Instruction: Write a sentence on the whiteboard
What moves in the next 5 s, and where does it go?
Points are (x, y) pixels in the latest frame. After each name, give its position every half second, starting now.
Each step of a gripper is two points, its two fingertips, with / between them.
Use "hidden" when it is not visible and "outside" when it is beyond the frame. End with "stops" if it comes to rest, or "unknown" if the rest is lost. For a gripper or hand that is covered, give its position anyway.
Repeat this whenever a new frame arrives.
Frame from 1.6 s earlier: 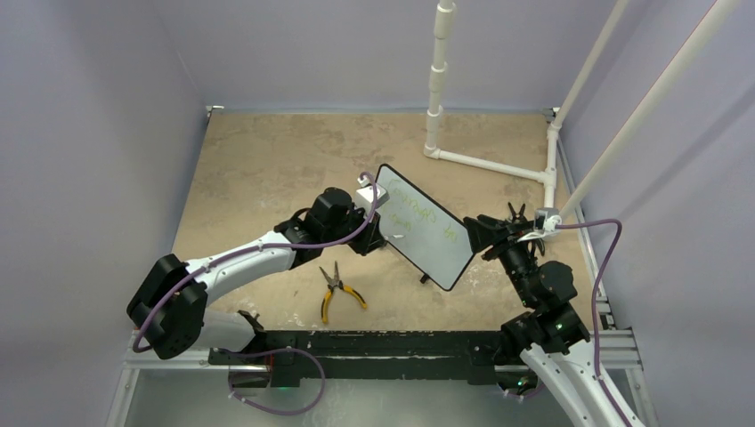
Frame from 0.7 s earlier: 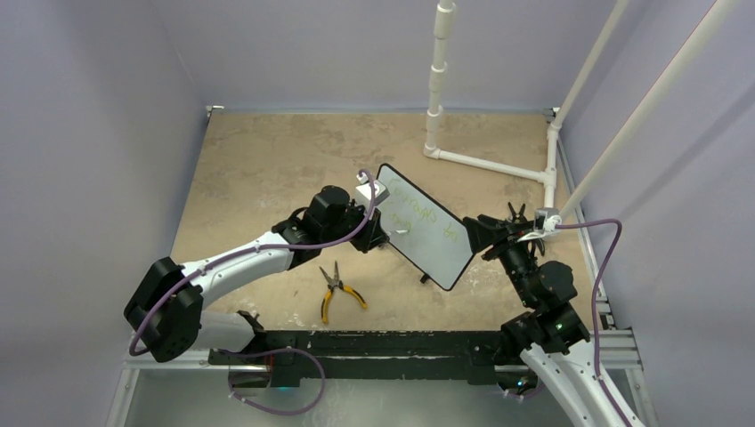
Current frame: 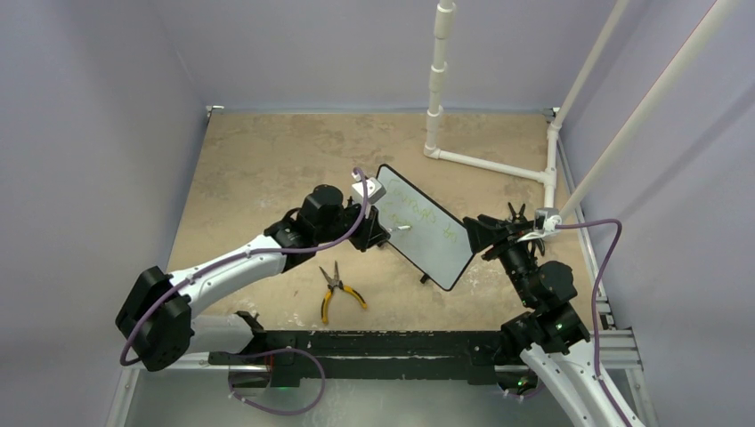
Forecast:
white marker with green tip: (393, 230) (396, 232) (400, 234) (400, 235) (396, 238) (397, 240) (398, 242) stops
robot's left gripper: (387, 232)/(389, 235) (388, 234)/(391, 236) (395, 237)/(397, 239) (395, 238)/(398, 240) (390, 243)/(392, 245) (393, 243)/(395, 246) stops

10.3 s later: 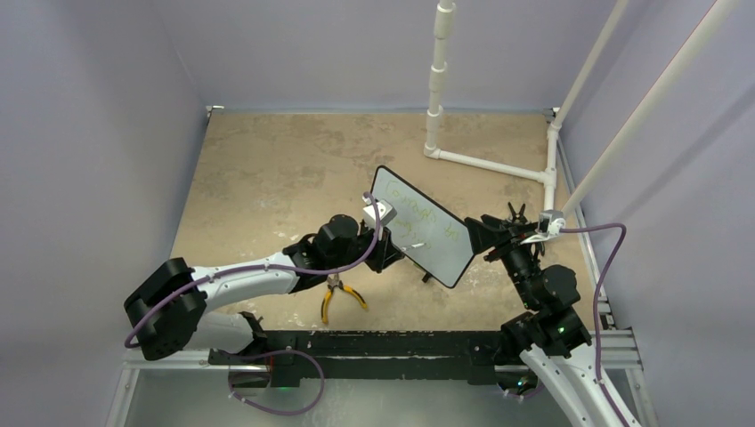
white marker with green tip: (406, 249) (408, 250) (407, 251) (408, 252) (410, 253) (410, 255) (403, 255) (409, 260) (420, 263) stops
robot's left gripper: (402, 251)/(404, 254) (404, 252)/(406, 254) (402, 253)/(404, 255) (402, 254)/(404, 256) (405, 256)/(407, 258) (407, 257)/(409, 259) (398, 260)/(400, 262) (405, 265)/(407, 267) (418, 265)/(420, 267) stops

